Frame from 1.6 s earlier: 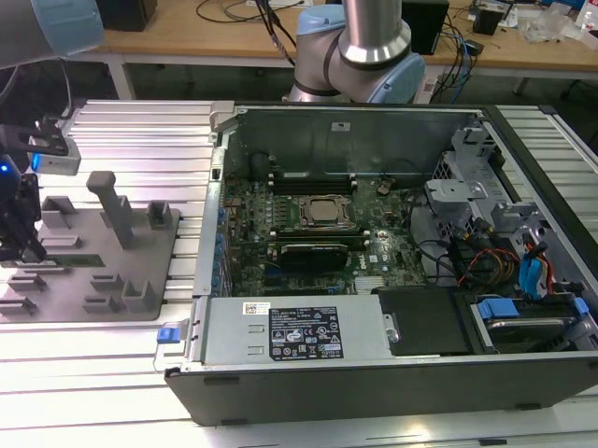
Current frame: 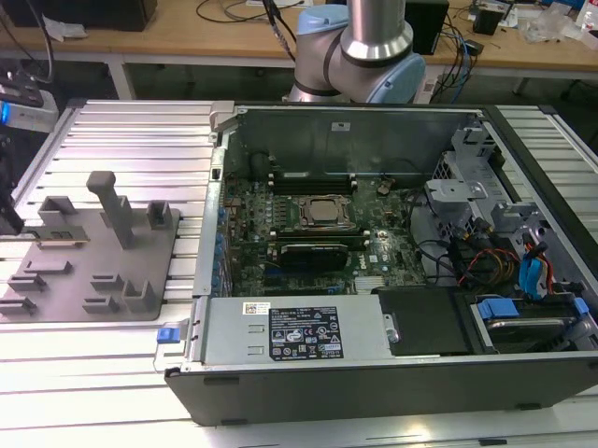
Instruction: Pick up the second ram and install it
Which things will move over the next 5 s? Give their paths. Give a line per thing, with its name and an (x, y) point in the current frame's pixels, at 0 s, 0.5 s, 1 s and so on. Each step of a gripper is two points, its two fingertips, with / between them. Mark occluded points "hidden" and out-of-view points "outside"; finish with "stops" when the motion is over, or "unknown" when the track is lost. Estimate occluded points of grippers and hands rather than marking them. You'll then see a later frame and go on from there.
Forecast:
green RAM stick: (32, 234) (22, 222) (15, 212) (8, 203) (6, 194) (4, 184) (2, 174) (0, 164) stops
gripper: (29, 246)/(29, 246) (22, 238)/(22, 238) (14, 227)/(14, 227) (8, 219)/(8, 219) (1, 211)/(1, 211) outside outside outside outside outside outside

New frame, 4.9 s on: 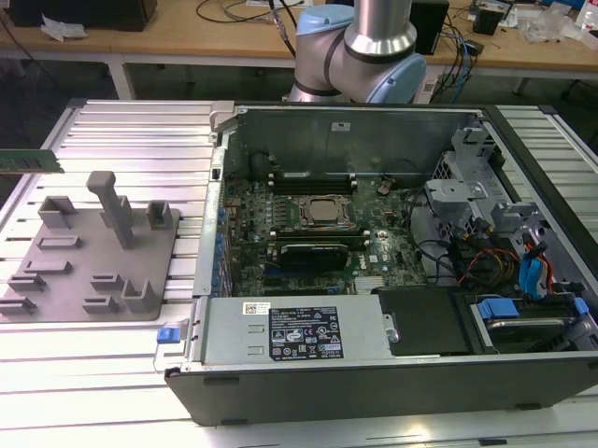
green RAM stick: (0, 161) (6, 161) (17, 161) (33, 161) (50, 161) (67, 161) (83, 161) (101, 161) (125, 161) (151, 161) (171, 161)
gripper: outside (11, 183)/(11, 183) (23, 183)/(23, 183) (37, 182)/(37, 182) (54, 182)/(54, 182) (75, 181)/(75, 181) (88, 181)/(88, 181) (105, 180)/(105, 180) (126, 180)/(126, 180) (149, 179)/(149, 179) (170, 179)/(170, 179)

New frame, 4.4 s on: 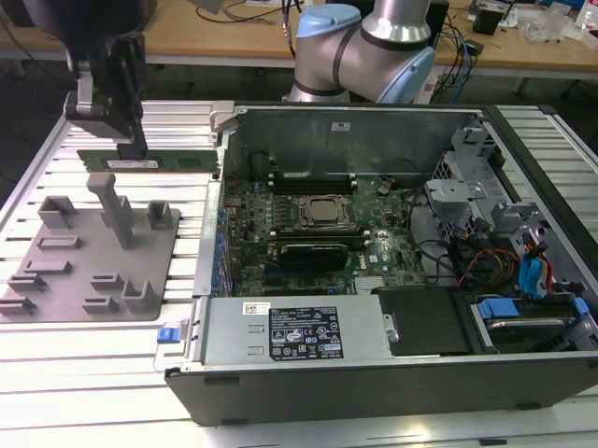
green RAM stick: (148, 161) (167, 161) (192, 162) (224, 162) (257, 162) (289, 163) (311, 166) (317, 169) (324, 174) (330, 178) (335, 183)
gripper: (144, 179)/(144, 179) (168, 179)/(168, 179) (189, 179)/(189, 179) (218, 178)/(218, 178) (252, 178)/(252, 178) (280, 178)/(280, 178) (297, 178)/(297, 178) (305, 182)/(305, 182) (312, 185)/(312, 185) (317, 189)/(317, 189) (322, 193)/(322, 193)

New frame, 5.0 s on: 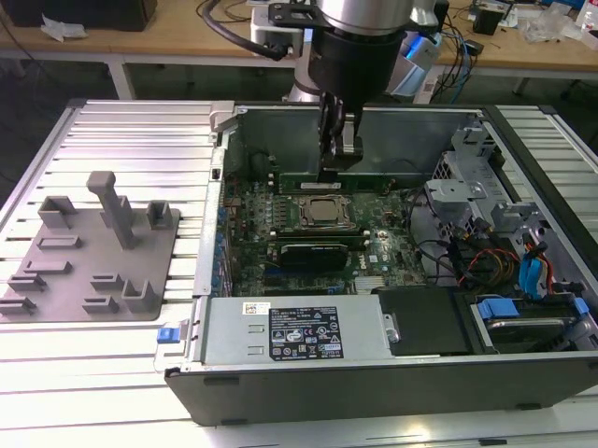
green RAM stick: (335, 183) (337, 187) (338, 191) (337, 196) (335, 195) (333, 193) (333, 191) (333, 191) (333, 191) (332, 194) (331, 198)

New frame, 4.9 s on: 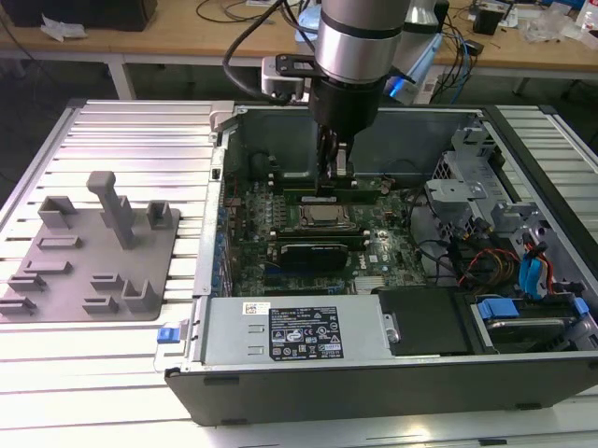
green RAM stick: (332, 197) (330, 202) (329, 207) (328, 211) (327, 215) (326, 218) (325, 220) (324, 222) (323, 224) stops
gripper: (320, 203)/(320, 203) (319, 209)/(319, 209) (319, 213)/(319, 213) (319, 217)/(319, 217) (316, 222)/(316, 222) (316, 222)/(316, 222) (316, 224)/(316, 224) (315, 227)/(315, 227) (313, 228)/(313, 228) stops

